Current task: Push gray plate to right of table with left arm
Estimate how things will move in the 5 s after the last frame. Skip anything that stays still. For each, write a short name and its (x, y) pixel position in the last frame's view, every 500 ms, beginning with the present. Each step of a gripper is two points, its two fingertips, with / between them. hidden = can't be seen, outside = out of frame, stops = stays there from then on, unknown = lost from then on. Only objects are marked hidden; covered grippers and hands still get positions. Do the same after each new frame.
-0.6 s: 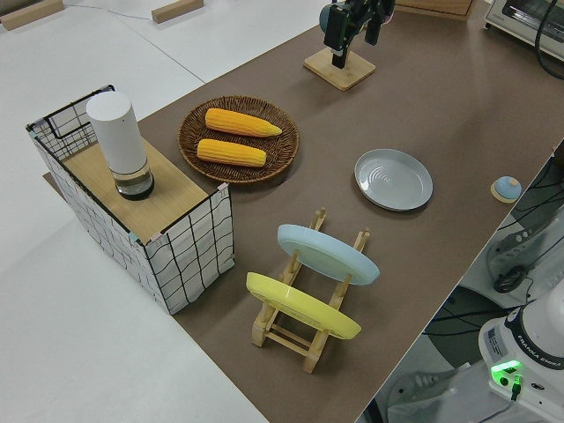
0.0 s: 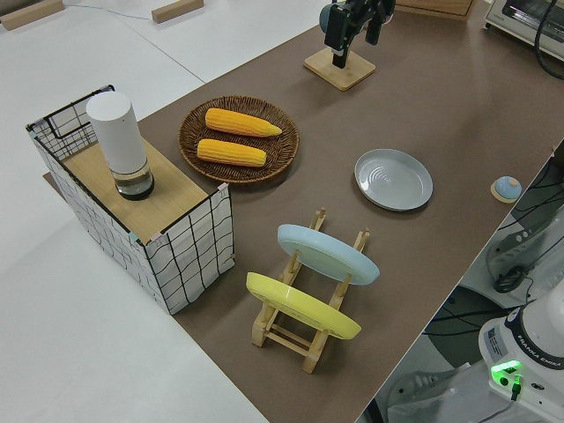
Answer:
gray plate: (394, 180) (394, 180) (394, 180) (394, 180) (394, 180) (394, 180) (394, 180) (393, 180) (392, 180) (403, 167) (420, 145)
black robot gripper: (339, 67)/(371, 43) (344, 80)/(374, 56) (348, 93)/(378, 69) (351, 127)/(379, 102) (354, 174)/(379, 148) (361, 195)/(384, 170) (365, 207)/(385, 185) (366, 206)/(380, 191) (367, 206)/(375, 196) (381, 191)/(386, 184) (403, 167)/(407, 161)

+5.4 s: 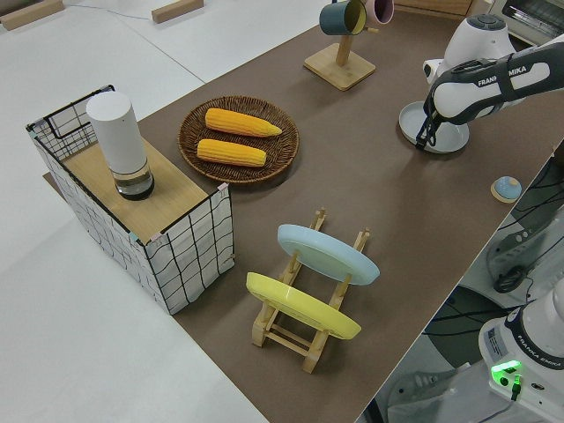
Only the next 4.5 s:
gray plate: (434, 127) (449, 109) (461, 98) (471, 89) stops
black robot gripper: (420, 148)/(425, 142) (438, 130)/(442, 124) (452, 118)/(455, 112) (463, 109)/(467, 103) (462, 106)/(469, 96) (456, 105)/(467, 88) (449, 104)/(464, 81) (429, 99)/(448, 74) (406, 93)/(427, 68) (387, 82)/(414, 60)

